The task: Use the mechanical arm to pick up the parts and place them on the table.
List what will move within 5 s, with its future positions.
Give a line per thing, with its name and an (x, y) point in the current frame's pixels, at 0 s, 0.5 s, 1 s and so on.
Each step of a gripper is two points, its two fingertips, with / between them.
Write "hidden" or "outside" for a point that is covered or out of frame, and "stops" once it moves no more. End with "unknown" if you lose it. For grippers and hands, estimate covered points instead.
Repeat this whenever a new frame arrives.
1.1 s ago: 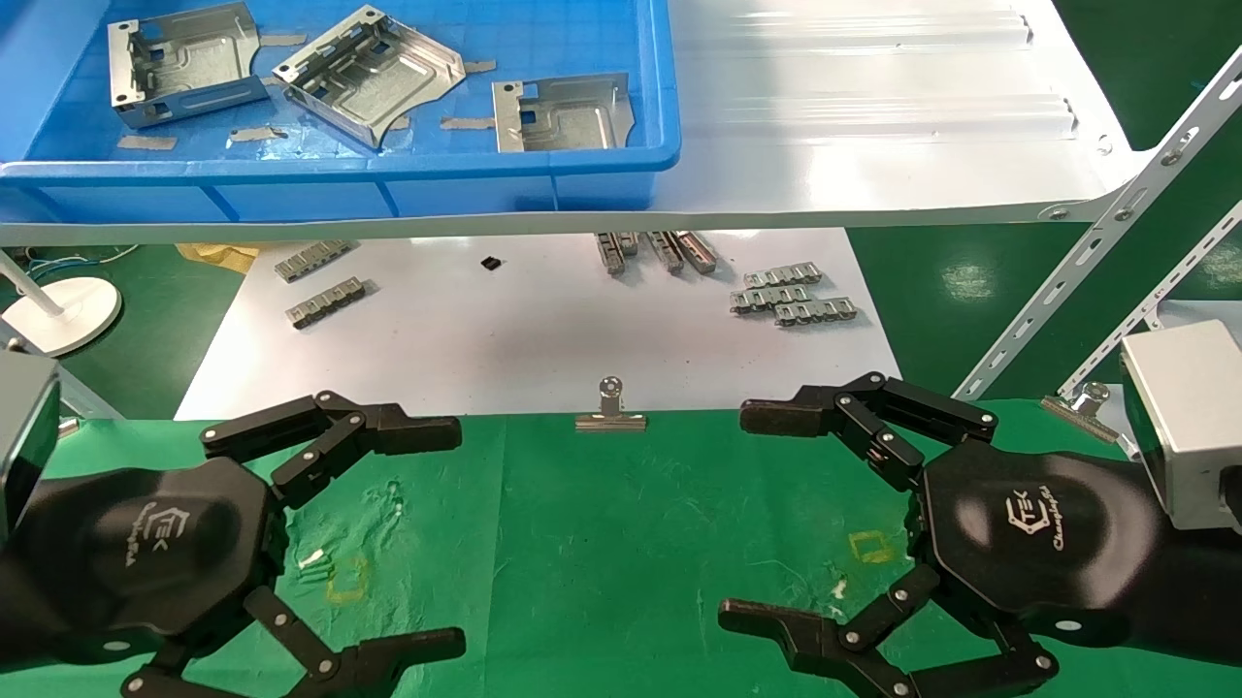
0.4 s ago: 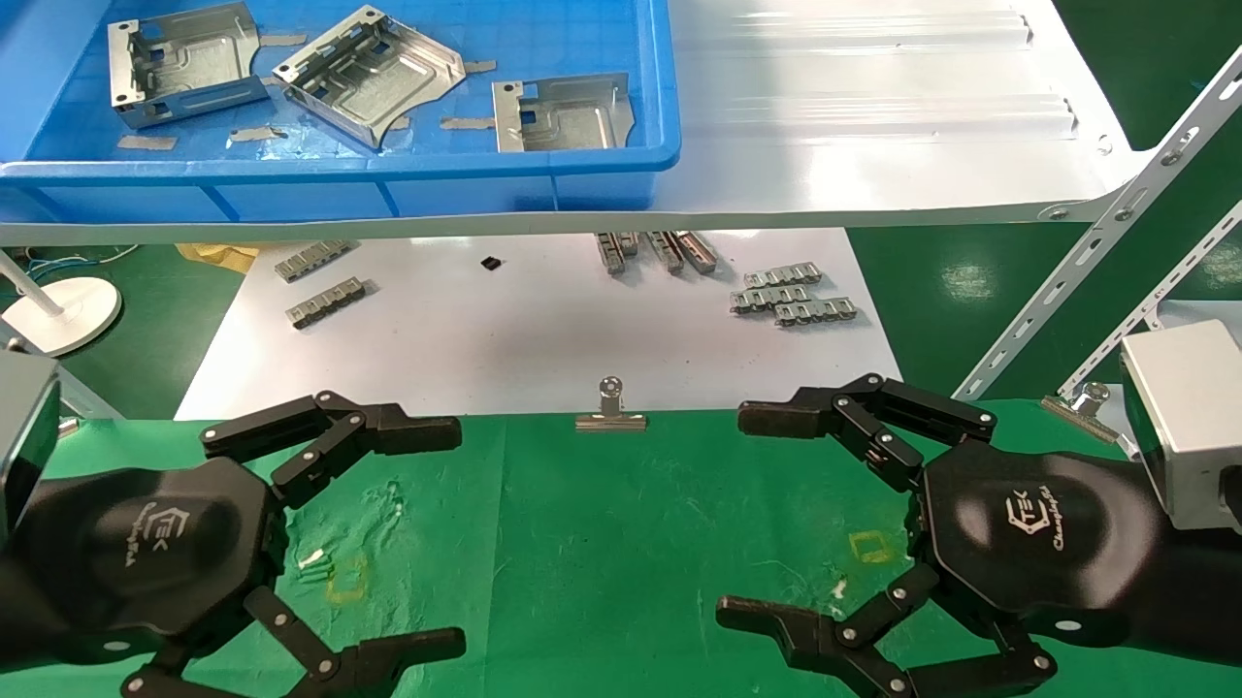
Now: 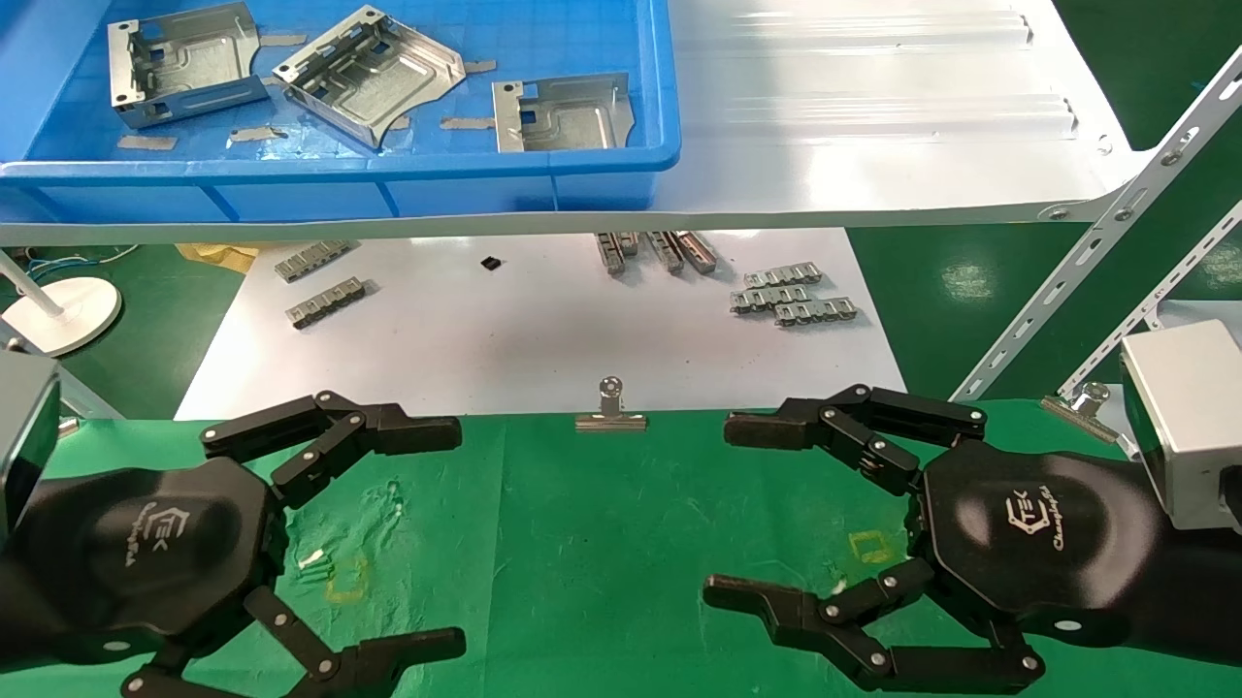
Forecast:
stamped metal bracket: (369, 76) (369, 76) (369, 76) (369, 76) (369, 76) (371, 70) (374, 63) (412, 28) (447, 133) (412, 422) (367, 582)
robot's left gripper: (467, 639)/(464, 461) (471, 600)/(465, 424) (471, 158)/(427, 54) (422, 23)/outside (392, 65)/(327, 16) (371, 60)/(323, 27) (361, 31)/(341, 18) outside (459, 66)/(453, 49) (439, 380)/(440, 362) (370, 511)/(372, 496)
robot's right gripper: (819, 573)/(817, 431) (799, 534)/(800, 457) (793, 504)/(793, 482) (792, 497)/(792, 489) (792, 497)/(792, 489) (792, 497)/(792, 489) (792, 497)/(792, 489) (792, 499)/(792, 487) (796, 521)/(796, 468) (811, 561)/(811, 438) (827, 585)/(824, 424)

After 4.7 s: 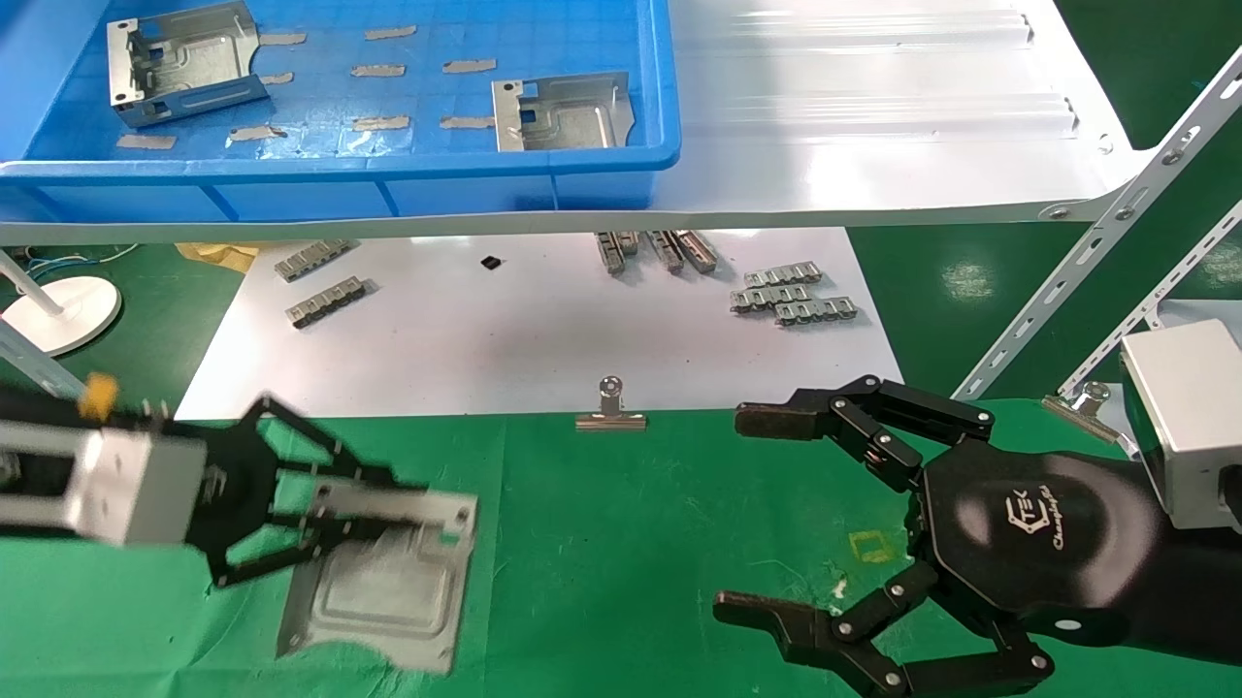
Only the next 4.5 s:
stamped metal bracket: (380, 576) (358, 587) (346, 586) stops
robot's left gripper: (404, 469)/(406, 453) (370, 523)/(372, 509) (364, 536)/(366, 520) (358, 480)/(355, 446) (341, 459)/(324, 389) (373, 474)/(352, 380) (409, 487)/(389, 380) (438, 524)/(423, 397) (461, 609)/(456, 444) (469, 659)/(468, 472)

